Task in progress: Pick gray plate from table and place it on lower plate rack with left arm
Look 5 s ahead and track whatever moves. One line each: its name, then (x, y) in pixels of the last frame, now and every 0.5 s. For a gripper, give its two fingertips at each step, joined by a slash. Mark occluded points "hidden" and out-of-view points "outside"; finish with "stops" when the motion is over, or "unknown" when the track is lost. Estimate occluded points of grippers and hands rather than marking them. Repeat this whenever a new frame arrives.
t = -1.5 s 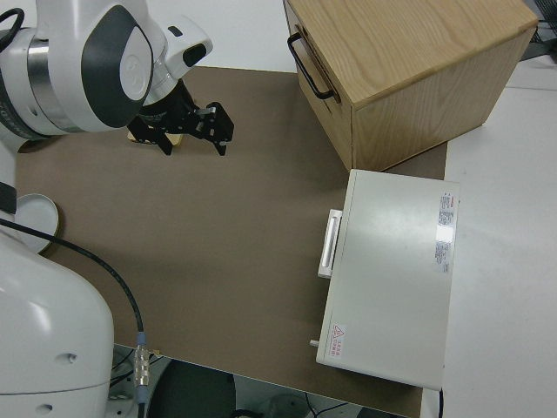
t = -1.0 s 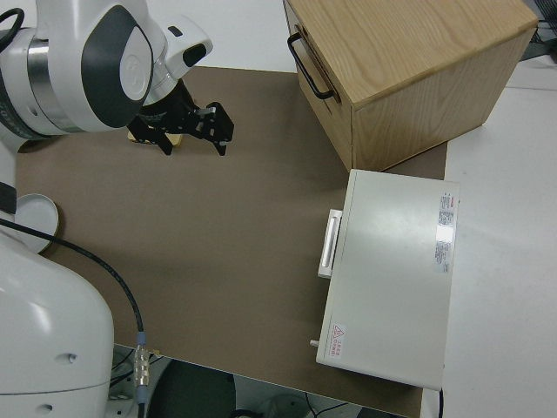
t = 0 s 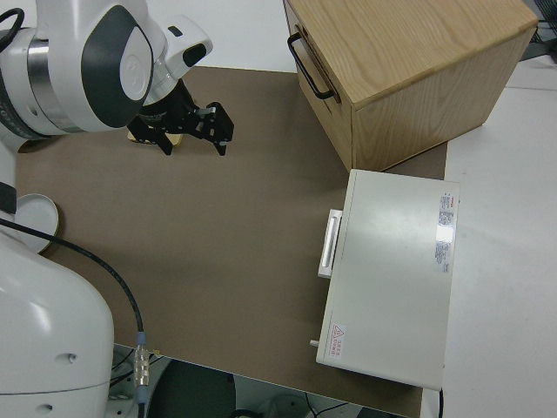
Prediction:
gray plate: (30, 225) (30, 225) (30, 225) (30, 225) (30, 225) (30, 225) (30, 225) (31, 224) (35, 223) (36, 220) (27, 212)
left gripper: outside outside outside outside outside outside outside (26, 218)/(5, 240) (26, 218)/(12, 232) (23, 216)/(16, 224) (14, 210)/(9, 218)

